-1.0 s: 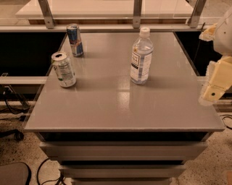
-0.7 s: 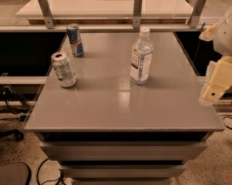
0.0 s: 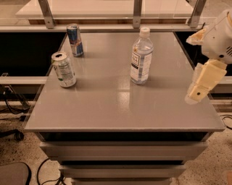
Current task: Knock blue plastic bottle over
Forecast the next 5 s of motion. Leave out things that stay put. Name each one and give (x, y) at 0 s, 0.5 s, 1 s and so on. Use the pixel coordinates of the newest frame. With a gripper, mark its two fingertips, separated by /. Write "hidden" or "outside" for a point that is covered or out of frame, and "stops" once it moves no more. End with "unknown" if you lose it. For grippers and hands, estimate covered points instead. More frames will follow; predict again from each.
clear plastic bottle with blue label: (141, 59) (141, 59) (141, 59) (141, 59) (141, 59) (141, 59) (141, 59) (141, 57) (141, 55) (140, 52) (136, 53)
robot gripper with yellow fingers: (190, 101)/(187, 41) (173, 98)/(174, 44) (160, 96)/(162, 48) (153, 93)/(158, 49) (149, 88)/(157, 50) (141, 82)/(149, 50) (134, 76)/(141, 51) (131, 67)/(137, 53) (131, 64)/(136, 51) (133, 63)/(134, 50) (132, 67)/(129, 53)

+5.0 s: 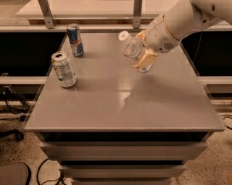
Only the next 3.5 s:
clear plastic bottle with blue label: (136, 53) (127, 59) (115, 68) (105, 75) (101, 79) (99, 82) stops
robot gripper with yellow fingers: (132, 67)/(129, 53) (126, 73)/(119, 57) (117, 81)/(107, 65) (110, 88)/(99, 72) (107, 92)/(96, 76) (105, 95)/(94, 78) (106, 97)/(91, 78) (107, 99)/(90, 77)

